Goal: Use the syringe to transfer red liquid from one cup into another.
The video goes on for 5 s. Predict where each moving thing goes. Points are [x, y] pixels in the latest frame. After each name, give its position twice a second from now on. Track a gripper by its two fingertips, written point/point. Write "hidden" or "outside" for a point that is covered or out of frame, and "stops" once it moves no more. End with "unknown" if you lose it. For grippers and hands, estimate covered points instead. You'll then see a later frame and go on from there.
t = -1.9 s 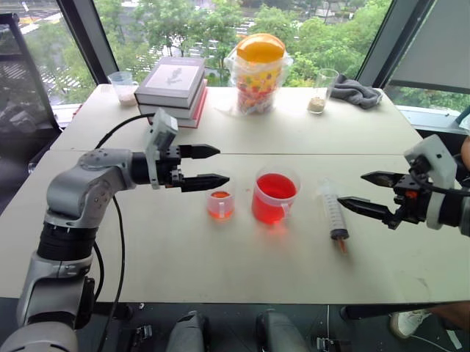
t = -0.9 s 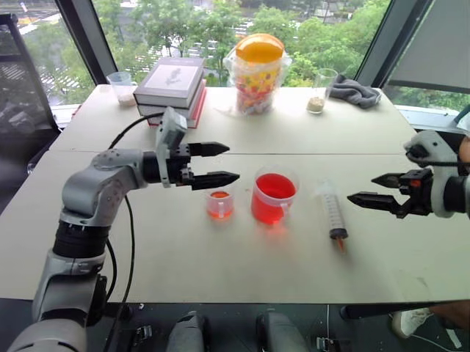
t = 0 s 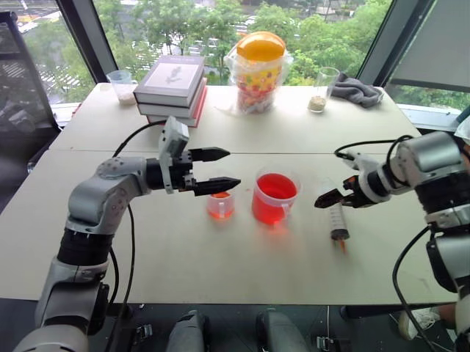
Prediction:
clear plastic syringe: [333, 213] [329, 212] [331, 147] [304, 128] [281, 152] [277, 159] [278, 160] [281, 159] [282, 158] [282, 156] [269, 145]
left gripper: [242, 181]/[231, 153] [239, 177]/[228, 149] [243, 170]/[234, 142] [249, 163]/[242, 133] [268, 151]/[262, 121] [291, 142]/[283, 116] [299, 135]/[294, 120] [301, 131]/[298, 119] [303, 126]/[299, 115] [304, 122]/[300, 111] [280, 117]/[273, 103]
right gripper: [314, 205]/[322, 197] [313, 208]/[322, 200] [315, 150]/[329, 142] [288, 132]/[307, 124] [265, 156]/[286, 148] [262, 165]/[282, 156] [263, 165]/[283, 157] [267, 164]/[286, 156] [268, 165]/[286, 157] [268, 167]/[286, 159] [254, 159]/[272, 150]

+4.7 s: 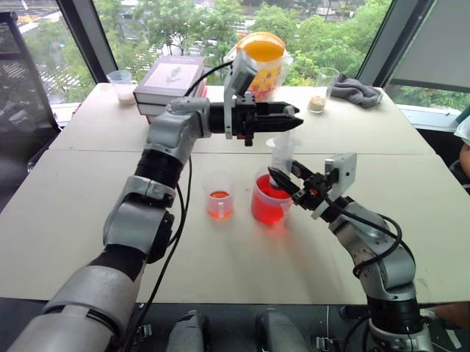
clear plastic syringe: [282, 156] [260, 138] [237, 120] [219, 125] [219, 135] [218, 145] [218, 152] [219, 154] [218, 157] [219, 157] [222, 152]
left gripper: [304, 121]/[300, 111] [263, 114]/[255, 99] [223, 107]/[209, 86] [199, 104]/[183, 80] [204, 106]/[189, 82] [209, 109]/[195, 84] [217, 111]/[206, 89] [222, 114]/[219, 103] [223, 118]/[226, 114] [225, 120]/[227, 116] [222, 122]/[212, 100]
right gripper: [267, 167]/[286, 159] [244, 153]/[264, 144] [222, 138]/[242, 129] [204, 144]/[224, 134] [205, 152]/[224, 142] [205, 160]/[223, 150] [206, 165]/[223, 156] [207, 167]/[224, 157] [205, 169]/[223, 158] [206, 164]/[223, 154] [209, 158]/[227, 147]

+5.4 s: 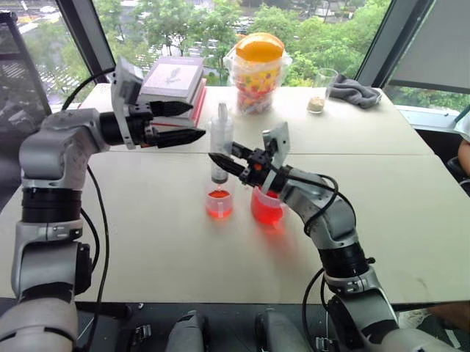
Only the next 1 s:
clear plastic syringe: [221, 147] [314, 101] [341, 171]
left gripper: [206, 132]/[193, 106] [220, 156]/[211, 132] [227, 168]/[219, 142]
right gripper: [208, 153]/[226, 144] [299, 106]/[312, 100] [327, 169]/[337, 163]

